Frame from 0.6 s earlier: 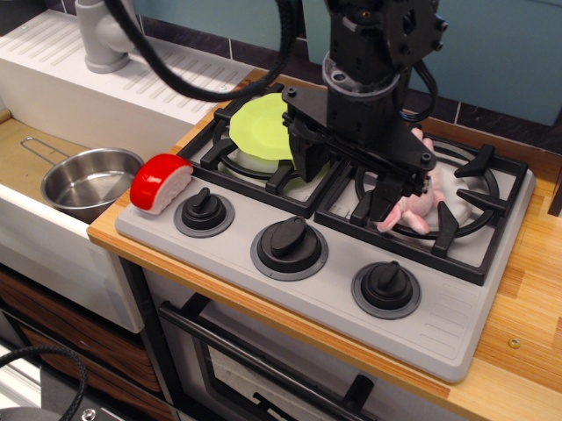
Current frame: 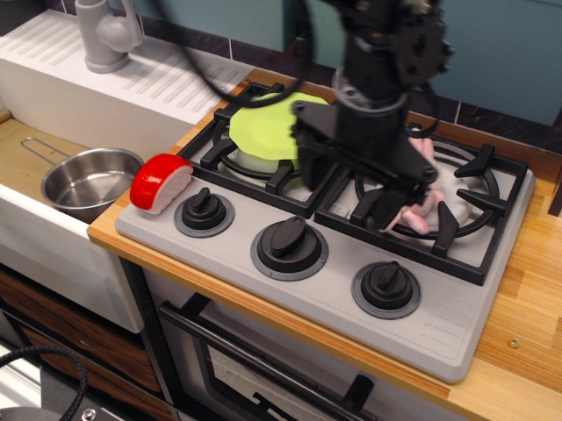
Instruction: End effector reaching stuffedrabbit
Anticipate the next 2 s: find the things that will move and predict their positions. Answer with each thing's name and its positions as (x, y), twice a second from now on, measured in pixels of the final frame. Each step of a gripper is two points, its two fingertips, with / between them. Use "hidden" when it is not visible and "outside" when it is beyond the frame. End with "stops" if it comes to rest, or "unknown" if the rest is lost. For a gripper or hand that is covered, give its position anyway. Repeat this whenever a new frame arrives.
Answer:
black robot gripper: (312, 189)/(383, 229) (358, 176)/(425, 211) (367, 183)/(433, 214) (364, 187)/(430, 217) (364, 187)/(430, 217)

